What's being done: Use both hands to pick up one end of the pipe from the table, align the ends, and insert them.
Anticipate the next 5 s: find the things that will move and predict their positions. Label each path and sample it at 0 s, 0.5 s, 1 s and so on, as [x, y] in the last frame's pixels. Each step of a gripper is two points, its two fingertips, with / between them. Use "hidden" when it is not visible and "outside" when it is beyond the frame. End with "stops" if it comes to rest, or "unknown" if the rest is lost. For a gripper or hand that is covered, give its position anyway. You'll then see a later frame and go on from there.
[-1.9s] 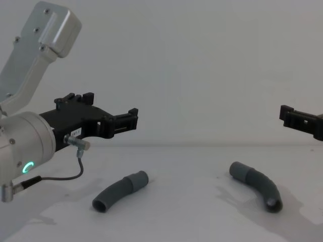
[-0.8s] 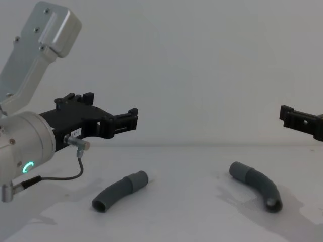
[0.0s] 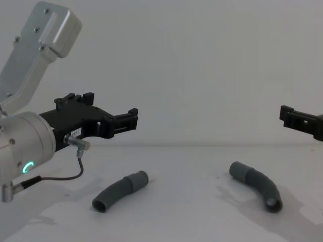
left gripper: [90, 98]/[134, 114] [90, 99]/[135, 115] [95, 108]/[137, 126] [95, 131]/[133, 150] [100, 148]/[136, 166] [100, 155]/[135, 174] [102, 160]/[136, 179] [103, 164]/[137, 182] [105, 167]/[138, 185] [107, 172]/[139, 188] [113, 176]/[136, 187]

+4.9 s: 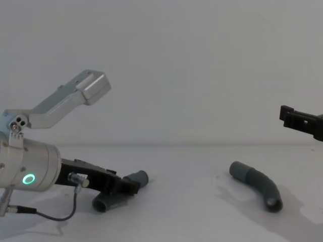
left gripper: [113, 176]/[136, 187] [118, 179]/[131, 185] stops
right gripper: [284, 112]/[322, 101] [284, 112]/[322, 101] [282, 114]/[322, 102] [277, 120]/[319, 106] [258, 143]/[299, 126] [240, 166]/[279, 146] [240, 177]/[278, 157] [246, 184]/[283, 165] [246, 189]/[283, 172] [244, 192]/[282, 177] [244, 192]/[280, 180]

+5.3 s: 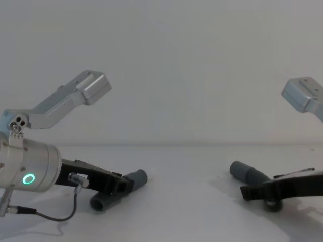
gray hose with white connector: [121, 189] [121, 189] [121, 189] [123, 188] [123, 165] [123, 143] [123, 139] [127, 138] [133, 135] [138, 133] [142, 131]
gray hose with open cuff: [258, 183] [257, 184] [256, 184] [256, 181] [259, 153] [261, 125] [259, 128] [256, 137] [252, 138] [247, 138] [242, 136]
left gripper: [119, 179]/[130, 185] [119, 179]/[130, 185] [119, 179]/[130, 185] [120, 178]/[132, 184] [121, 156]/[131, 162] [121, 134]/[131, 141] [121, 131]/[129, 138] [126, 128]/[133, 137] [131, 126]/[137, 134] [136, 123]/[141, 132] [140, 121]/[145, 131]
right gripper: [244, 192]/[278, 180] [253, 190]/[270, 182] [255, 190]/[267, 183] [255, 187]/[267, 180] [258, 159]/[270, 151] [261, 131]/[273, 122] [262, 135]/[271, 123] [259, 144]/[265, 131] [254, 144]/[261, 131] [250, 145]/[256, 131] [245, 143]/[251, 129]

